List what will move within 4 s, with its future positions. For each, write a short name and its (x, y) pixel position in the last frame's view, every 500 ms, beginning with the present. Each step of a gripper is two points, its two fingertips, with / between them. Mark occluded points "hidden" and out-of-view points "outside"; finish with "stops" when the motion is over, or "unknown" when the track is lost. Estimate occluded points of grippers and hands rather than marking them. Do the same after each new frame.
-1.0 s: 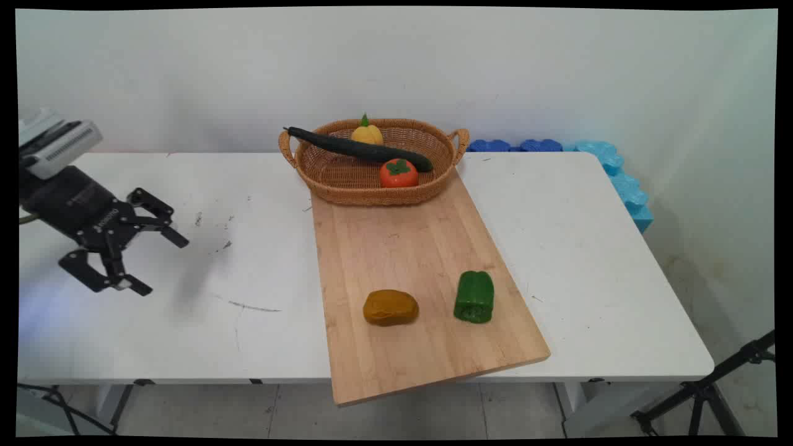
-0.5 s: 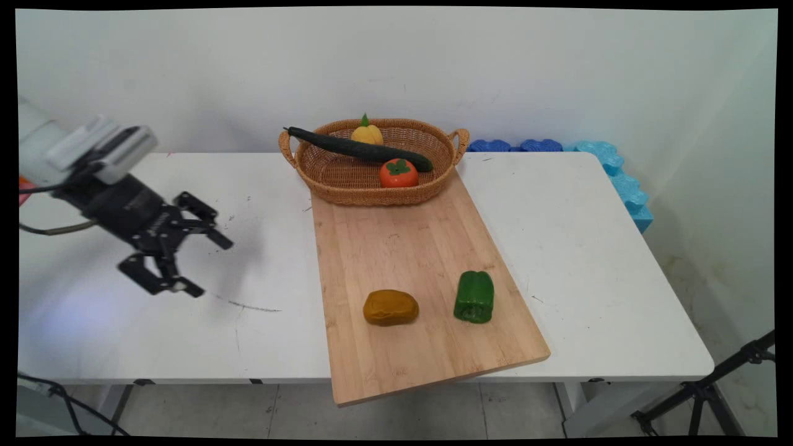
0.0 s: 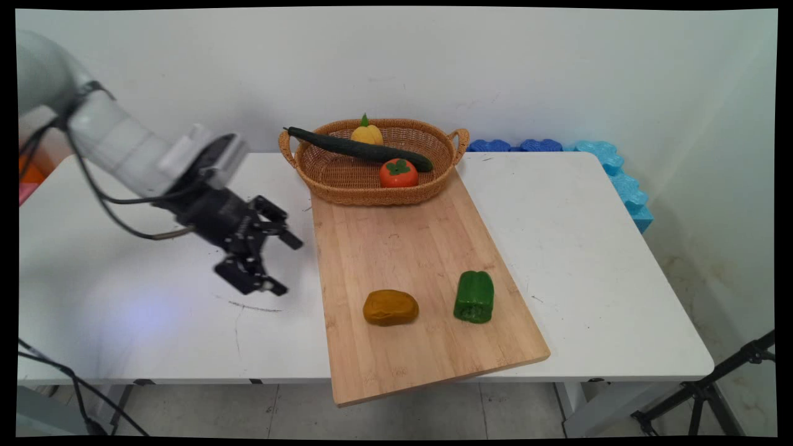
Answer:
brown potato: (390, 307) (390, 307) (390, 307) (391, 307) (393, 304) (394, 270) (387, 218) (377, 180) (366, 159)
black robot gripper: (300, 245)/(284, 292) (346, 254)/(339, 299) (373, 269)/(371, 312) (389, 280)/(391, 320) (395, 289)/(399, 316) (395, 256)/(400, 283) (388, 205)/(394, 231) (377, 169)/(383, 193) (365, 148)/(370, 171)

